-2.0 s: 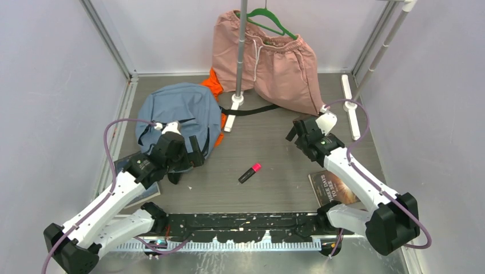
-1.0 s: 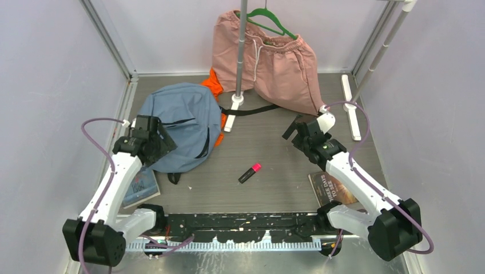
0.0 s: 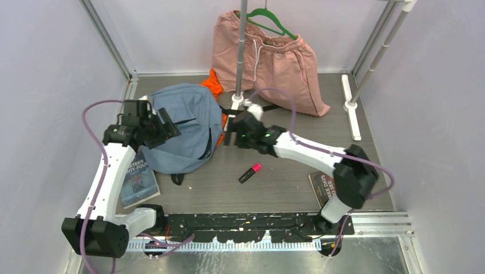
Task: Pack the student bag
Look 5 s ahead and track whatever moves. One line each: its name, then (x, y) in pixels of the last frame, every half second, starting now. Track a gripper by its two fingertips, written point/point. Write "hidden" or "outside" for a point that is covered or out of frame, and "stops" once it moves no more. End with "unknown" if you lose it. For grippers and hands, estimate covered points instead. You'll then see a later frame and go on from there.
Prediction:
blue backpack: (181, 128) (181, 128) (185, 127) (195, 127) stops
robot's left gripper: (166, 141)/(180, 133) (157, 157)/(170, 145) (155, 154)/(168, 144) (163, 143)/(174, 133) (183, 139)/(193, 131) (196, 151)/(208, 147) (195, 162)/(207, 158) (196, 161)/(208, 157) (195, 151)/(208, 148) (196, 145)/(212, 146) (196, 145)/(197, 145)
robot's right gripper: (225, 140)/(245, 142) (205, 152)/(224, 149) (211, 143)/(211, 143) (231, 112)/(246, 111) (211, 144)/(218, 144) (219, 156)/(234, 157) (228, 145)/(244, 149) (227, 143)/(235, 145) (206, 121)/(206, 121) (201, 116)/(202, 116) (200, 118)/(205, 120)

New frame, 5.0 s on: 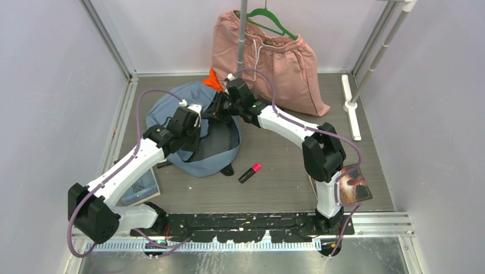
brown Three Days to See book: (339, 186) (339, 186) (339, 186) (339, 186) (330, 174) (327, 171) (306, 155) (300, 154) (294, 154) (279, 154) (282, 154)
robot's left gripper: (196, 145)/(197, 145) (179, 122)/(180, 122) (182, 115)/(182, 115) (180, 111)/(200, 105) (220, 123)/(240, 124) (240, 138)/(258, 140) (250, 145)/(268, 150) (248, 145)/(267, 149) (250, 146)/(268, 151) (252, 151)/(267, 152) (255, 161)/(270, 161)
robot's right gripper: (200, 118)/(204, 120) (271, 102)/(289, 112) (339, 160)/(354, 179) (338, 175)/(349, 193) (325, 161)/(336, 180) (329, 158)/(341, 177) (296, 152)/(307, 170) (306, 133)/(320, 149) (306, 150)/(319, 167) (291, 149)/(308, 163) (292, 139)/(307, 152)

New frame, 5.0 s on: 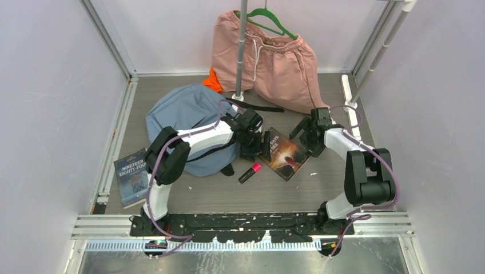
brown Three Days to See book: (282, 154) (282, 154) (283, 157) (286, 151) (288, 149) (287, 150) (288, 147) (282, 137) (274, 127) (267, 118) (261, 110)
robot's left gripper: (255, 161)/(270, 160) (263, 150)/(277, 148) (268, 148)/(281, 146) (265, 151)/(277, 148) (259, 158)/(271, 153) (270, 151)/(274, 146) (272, 144)/(272, 143) (269, 128)/(269, 127) (256, 119)/(256, 119) (249, 110)/(249, 110) (245, 107)/(246, 106)
robot's right gripper: (291, 139)/(306, 152) (288, 150)/(302, 164) (289, 163)/(298, 171) (294, 160)/(294, 161) (292, 151)/(292, 151) (286, 147)/(286, 147) (286, 151)/(286, 151) (277, 144)/(284, 157) (278, 123)/(275, 136) (279, 111)/(272, 120) (269, 116)/(263, 125)

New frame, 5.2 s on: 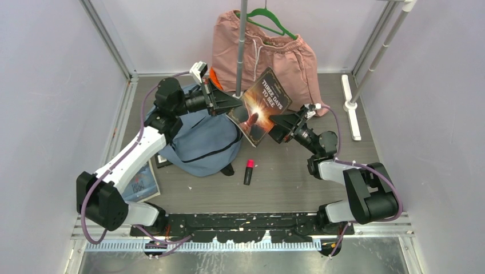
brown Three Days to See book: (259, 107) (258, 110) (259, 120) (255, 143) (241, 154) (234, 138) (228, 122) (223, 109) (234, 121) (254, 133) (281, 141)
robot's left gripper: (242, 103)/(242, 103) (239, 109)/(239, 108) (234, 119)/(239, 111) (221, 137)/(230, 137) (232, 142)/(234, 136) (222, 123)/(222, 122) (206, 108)/(206, 107) (205, 101)/(205, 100) (203, 111)/(205, 100) (209, 140)/(228, 142) (214, 145)/(230, 157)
robot's right gripper: (269, 116)/(263, 126) (272, 106)/(263, 111) (264, 114)/(263, 115) (259, 138)/(259, 138) (241, 149)/(240, 150) (244, 129)/(241, 137) (250, 120)/(254, 127) (240, 121)/(241, 129) (236, 116)/(235, 117) (278, 131)/(280, 132) (291, 138)/(293, 139)

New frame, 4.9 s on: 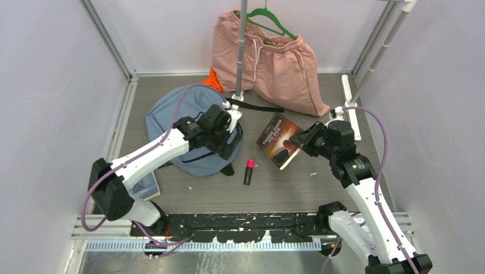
brown Three Days to See book: (282, 141) (277, 142) (277, 141) (260, 139) (238, 139) (214, 130) (198, 119) (197, 123) (200, 127) hidden hidden
robot's left gripper: (214, 143)/(231, 155) (214, 146)/(225, 155) (216, 149)/(218, 150) (209, 132)/(209, 132) (197, 112)/(198, 112) (201, 112)/(202, 112) (202, 111)/(202, 111) (201, 110)/(201, 110) (198, 111)/(199, 111) (207, 124)/(208, 124) (179, 134)/(196, 130)
robot's right gripper: (291, 138)/(293, 139) (288, 139)/(289, 140) (287, 138)/(289, 140) (280, 137)/(281, 138) (247, 138)/(248, 139) (224, 126)/(226, 127) (205, 111)/(206, 112) (201, 117)/(210, 128) (215, 127)/(231, 136) (246, 136)/(266, 141) (252, 137)/(272, 142)

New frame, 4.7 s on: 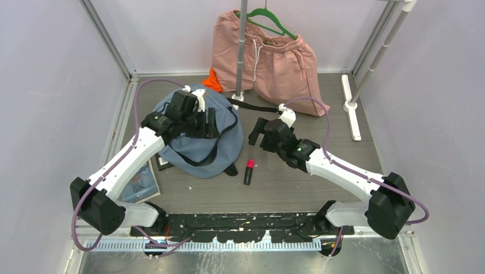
blue Nineteen Eighty-Four book: (137, 179) (137, 179) (137, 179) (137, 179) (132, 184) (136, 179) (141, 169) (158, 150) (168, 155) (164, 170) (161, 171)
robot's left gripper: (204, 133)/(218, 134) (146, 155)/(159, 141) (133, 174)/(145, 163) (140, 171)/(152, 164) (139, 172)/(144, 170) (142, 164)/(144, 163) (137, 155)/(139, 154) (141, 131)/(143, 129) (157, 111)/(157, 111) (155, 117)/(156, 116) (153, 159)/(162, 151)
robot's right gripper: (250, 136)/(271, 142) (251, 138)/(272, 142) (247, 140)/(267, 143) (245, 138)/(265, 141) (243, 138)/(263, 141) (243, 139)/(263, 142) (241, 139)/(261, 142) (237, 135)/(257, 137) (213, 124)/(229, 127) (194, 126)/(208, 131) (179, 147)/(197, 150)

